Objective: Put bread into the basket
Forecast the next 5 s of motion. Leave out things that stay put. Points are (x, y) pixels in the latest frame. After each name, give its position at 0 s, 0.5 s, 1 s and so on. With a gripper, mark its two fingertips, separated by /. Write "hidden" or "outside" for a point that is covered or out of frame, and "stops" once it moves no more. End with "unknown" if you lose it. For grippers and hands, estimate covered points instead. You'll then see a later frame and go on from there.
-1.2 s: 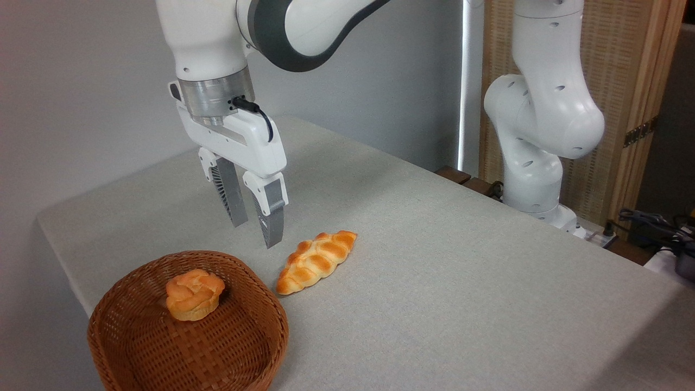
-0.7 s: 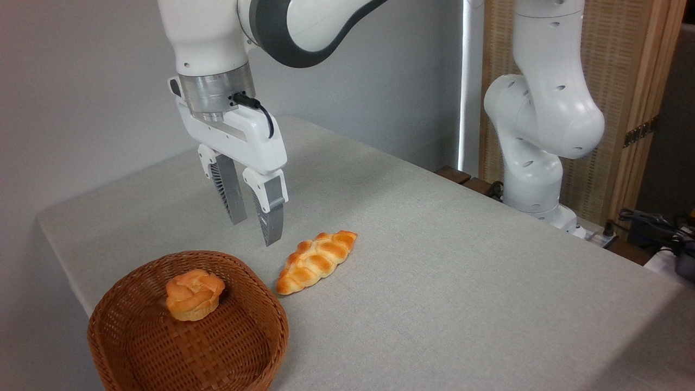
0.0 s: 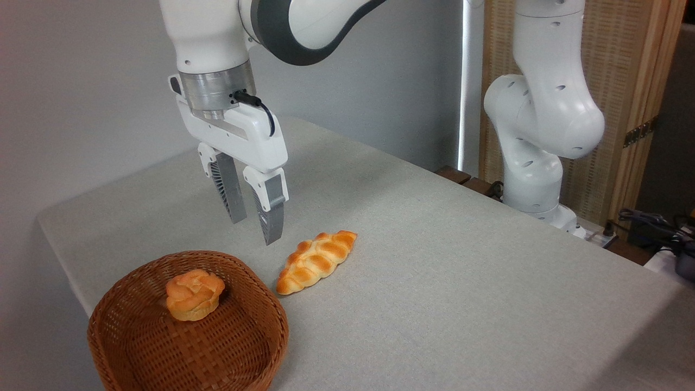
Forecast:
long braided bread: (316, 261) (316, 261) (316, 261) (316, 261) (316, 261) (315, 260) (312, 255) (309, 250) (306, 247) (301, 244) (288, 236)
robot gripper: (239, 220)/(270, 243) (239, 220)/(270, 243) (239, 220)/(270, 243) (241, 220)/(273, 242) (262, 228)/(293, 249) (287, 242)/(317, 262) (296, 252)/(325, 270) (291, 252)/(319, 271) (292, 250)/(314, 267) (289, 247)/(306, 260) (276, 239)/(292, 250)

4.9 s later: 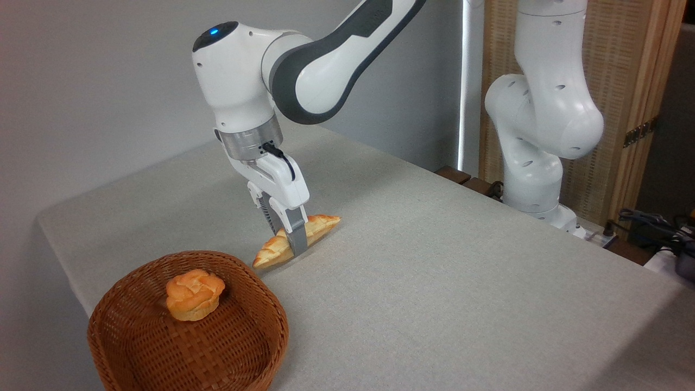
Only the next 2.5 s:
long braided bread: (295, 240) (259, 218) (207, 227) (180, 247) (184, 283) (195, 336)
robot gripper: (283, 243)/(300, 254) (246, 220)/(262, 232) (194, 228)/(208, 243) (163, 243)/(184, 267) (179, 238)/(208, 265) (216, 225)/(250, 250)

